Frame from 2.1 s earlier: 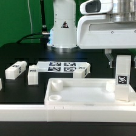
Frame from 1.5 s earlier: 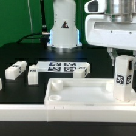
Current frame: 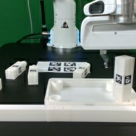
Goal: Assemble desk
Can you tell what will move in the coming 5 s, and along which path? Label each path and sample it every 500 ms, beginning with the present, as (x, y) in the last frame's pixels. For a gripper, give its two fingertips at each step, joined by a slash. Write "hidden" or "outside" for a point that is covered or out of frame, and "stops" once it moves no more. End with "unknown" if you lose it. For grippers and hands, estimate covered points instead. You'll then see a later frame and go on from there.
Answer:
gripper: (112, 67)/outside (113, 69)/outside (120, 69)/(131, 66) (119, 68)/(131, 66) (118, 68)/(131, 67) (118, 68)/(130, 69) (120, 67)/(130, 69) (114, 66)/outside (112, 68)/outside (114, 69)/outside (117, 70)/outside

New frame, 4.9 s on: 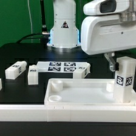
white desk leg with tags: (125, 80) (124, 80) (124, 80) (124, 80) (124, 80) (125, 81) (125, 81) (125, 81) (125, 81) (123, 81) (117, 81)
white desk top: (90, 94) (90, 93) (90, 93) (90, 94) (90, 94) (90, 94) (90, 94) (90, 94) (90, 94) (89, 94) (84, 92)
gripper: (115, 70)/outside (120, 69)/(132, 67) (118, 69)/(131, 68) (117, 68)/(130, 69) (118, 68)/(128, 70) (112, 67)/outside (112, 69)/outside (113, 70)/outside (119, 70)/(132, 68) (118, 70)/(131, 68) (112, 69)/(126, 69)

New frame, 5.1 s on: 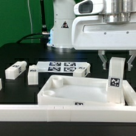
white desk leg with tags: (116, 81) (110, 80) stops
white desk top: (83, 92) (79, 90) stops
gripper: (110, 69)/(124, 70) (103, 68)/(119, 70) (98, 49)/(125, 49) (87, 44)/(113, 44) (87, 44)/(113, 44) (76, 50)/(98, 50) (67, 57)/(88, 58) (64, 64)/(84, 66) (62, 63)/(82, 64) (64, 61)/(84, 63) (66, 65)/(86, 66)

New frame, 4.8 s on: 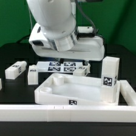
white desk leg with tags: (82, 71) (82, 71) (82, 71) (82, 71) (81, 71) (79, 71) (78, 67) (75, 55) (74, 57) (74, 58) (69, 54)
gripper: (64, 63)/(84, 65) (66, 66)/(85, 66) (68, 66)/(87, 67) (68, 70)/(87, 71) (69, 73)/(87, 74) (72, 73)/(83, 74) (72, 67)/(81, 67) (70, 55)/(79, 55) (69, 52)/(79, 51) (69, 51)/(80, 50) (61, 39)/(73, 37)

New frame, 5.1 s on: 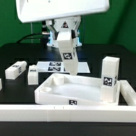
white desk leg with tags: (110, 80) (110, 80) (110, 80) (110, 80) (110, 80) (110, 80) (111, 79) (112, 78) (113, 77) (115, 76) (114, 77)
white desk leg with tags: (68, 53) (59, 62) (50, 62) (43, 64) (43, 64) (45, 65) (45, 65) (46, 66) (49, 66) (51, 67) (50, 69)
gripper: (60, 40)/(72, 39) (51, 46)/(63, 45) (46, 44)/(58, 44) (37, 46)/(48, 46) (38, 45)/(49, 46) (41, 47)/(52, 48) (41, 48)/(53, 49) (41, 48)/(53, 49) (42, 48)/(54, 49) (47, 49)/(58, 50) (46, 51)/(57, 52)

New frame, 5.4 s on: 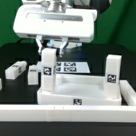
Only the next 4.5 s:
white desk leg with tags: (113, 77) (113, 76) (113, 76) (113, 76) (113, 76) (113, 76) (113, 76) (113, 76) (114, 76) (116, 75)
white desk leg with tags: (49, 71) (50, 71) (51, 71) (51, 71) (51, 71) (51, 71) (51, 71) (50, 71) (49, 71) (52, 71)
gripper: (44, 55)/(56, 56) (45, 56)/(56, 57) (36, 54)/(61, 56) (34, 40)/(60, 41) (38, 46)/(65, 45) (39, 52)/(65, 50) (36, 56)/(63, 55) (36, 58)/(59, 58) (42, 58)/(54, 58) (43, 57)/(54, 58)

